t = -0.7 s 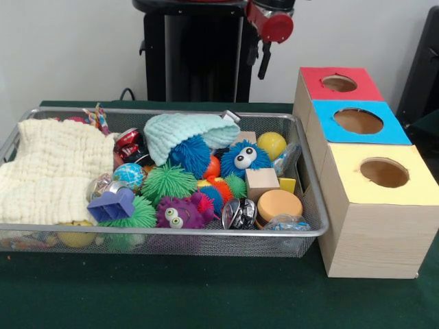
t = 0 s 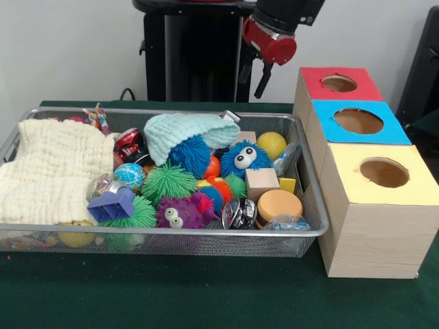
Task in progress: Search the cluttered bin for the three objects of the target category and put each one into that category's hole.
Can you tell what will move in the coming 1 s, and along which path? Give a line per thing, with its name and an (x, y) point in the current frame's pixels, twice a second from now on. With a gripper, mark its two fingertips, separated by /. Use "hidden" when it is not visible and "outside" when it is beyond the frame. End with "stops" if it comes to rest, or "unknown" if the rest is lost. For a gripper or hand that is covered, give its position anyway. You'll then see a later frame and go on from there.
gripper: (249, 95)/(237, 83) (234, 121)/(221, 110) (225, 130)/(212, 120)

